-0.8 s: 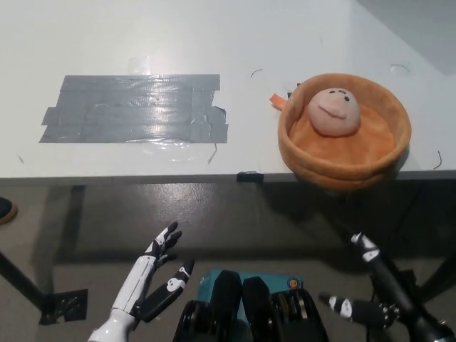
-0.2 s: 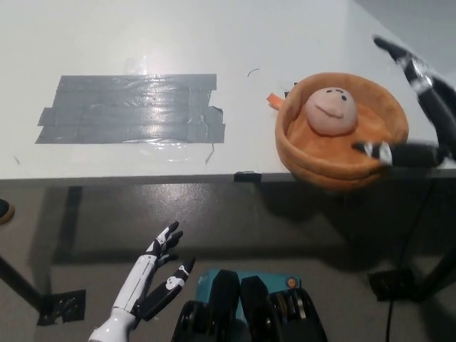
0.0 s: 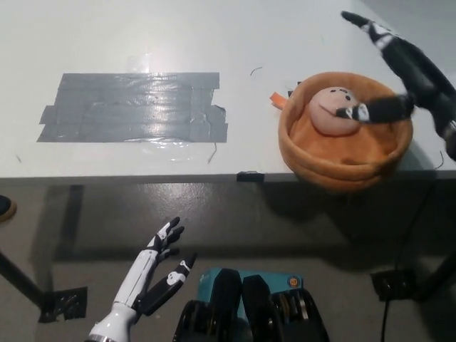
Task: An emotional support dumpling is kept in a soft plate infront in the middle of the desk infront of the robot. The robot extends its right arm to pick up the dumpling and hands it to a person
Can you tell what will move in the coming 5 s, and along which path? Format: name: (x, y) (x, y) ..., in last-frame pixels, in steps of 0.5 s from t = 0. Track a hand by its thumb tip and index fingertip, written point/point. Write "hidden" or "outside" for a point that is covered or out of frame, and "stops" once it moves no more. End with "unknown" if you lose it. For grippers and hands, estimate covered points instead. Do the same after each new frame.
pink plush dumpling: (334, 112) (336, 113) (339, 113) (343, 111) (342, 107) (336, 103) (309, 79) (276, 11) hidden hidden (234, 23)
soft orange plate: (345, 132) (345, 132) (345, 132) (345, 132) (344, 131) (336, 127) (319, 118) stops
left robot hand: (195, 254)/(179, 218) (196, 243)/(180, 207) (197, 239)/(181, 203) (197, 238)/(181, 201) (197, 232)/(181, 195) (197, 226)/(180, 189) (197, 226)/(180, 189) (197, 225)/(181, 188) (203, 199)/(190, 162) (201, 198)/(190, 162) (199, 203)/(190, 168)
right robot hand: (336, 113)/(343, 14) (323, 143)/(313, 75) (330, 150)/(318, 84) (336, 146)/(326, 85) (334, 123)/(335, 84) (324, 116)/(331, 82) (295, 90)/(303, 48) (265, 28)/(279, 0) (289, 0)/(306, 0) (279, 0)/(292, 0) (232, 25)/(244, 0)
human hand: outside outside outside outside outside outside outside outside (196, 51)/(216, 93) (182, 79)/(208, 119) (181, 73)/(209, 112)

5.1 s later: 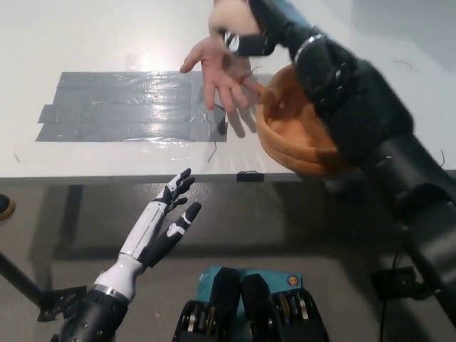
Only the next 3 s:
pink plush dumpling: (234, 23) (235, 58) (222, 50) hidden hidden hidden hidden
left robot hand: (199, 204)/(190, 170) (200, 205)/(190, 170) (202, 207)/(190, 171) (203, 213)/(189, 177) (202, 222)/(187, 187) (197, 252)/(181, 218) (195, 266)/(180, 232)
right robot hand: (220, 31)/(232, 0) (220, 71)/(229, 30) (207, 69)/(219, 4) (196, 47)/(217, 0) (225, 169)/(241, 84) (275, 264)/(300, 177) (298, 307)/(328, 226)
human hand: (182, 71)/(210, 108) (193, 60)/(214, 97) (197, 49)/(205, 84) outside outside outside outside

